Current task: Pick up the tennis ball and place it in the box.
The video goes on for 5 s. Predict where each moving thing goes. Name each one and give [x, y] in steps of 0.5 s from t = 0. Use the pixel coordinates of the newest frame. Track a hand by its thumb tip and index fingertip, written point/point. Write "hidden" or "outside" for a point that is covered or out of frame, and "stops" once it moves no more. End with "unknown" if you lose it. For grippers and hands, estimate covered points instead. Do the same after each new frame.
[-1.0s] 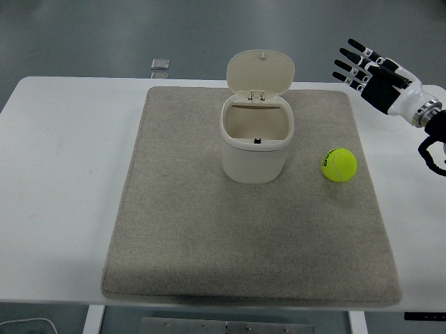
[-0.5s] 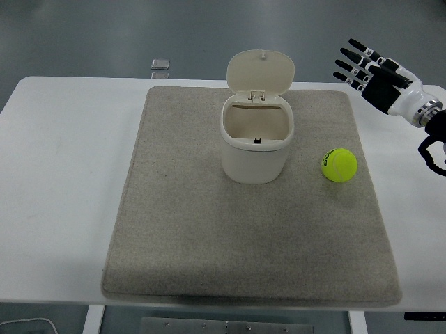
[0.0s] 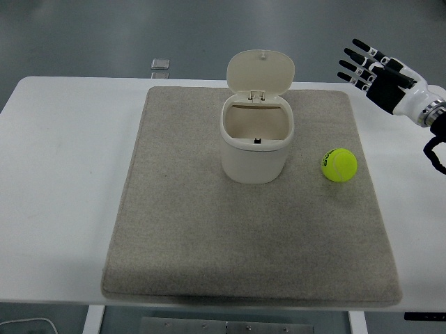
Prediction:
yellow tennis ball: [339, 165] [339, 165] [339, 165] [339, 165] [339, 165] [339, 165] [339, 165] [336, 135] [313, 111] [279, 106] [280, 108]
black and white robot hand: [374, 69]/[353, 40] [368, 80]/[350, 46] [351, 103]/[347, 68] [351, 148]/[332, 106] [346, 174]/[324, 134] [341, 183]/[319, 146] [340, 183]/[321, 152] [335, 153]/[319, 122] [313, 131]/[292, 97] [279, 127]/[258, 91] [283, 128]/[261, 91]

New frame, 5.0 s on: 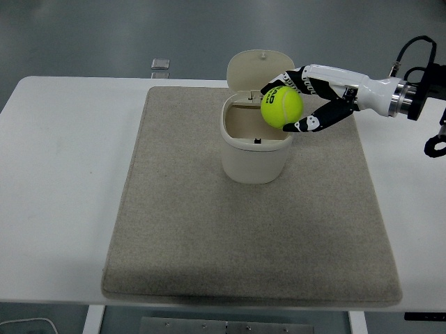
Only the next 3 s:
yellow tennis ball: [282, 107] [249, 134] [241, 138] stops
black and white robot hand: [283, 128]/[261, 91] [288, 132]/[262, 85] [332, 110]/[311, 67] [354, 102]/[338, 64] [360, 78]/[350, 50] [362, 83]/[341, 52] [365, 84]/[349, 57]

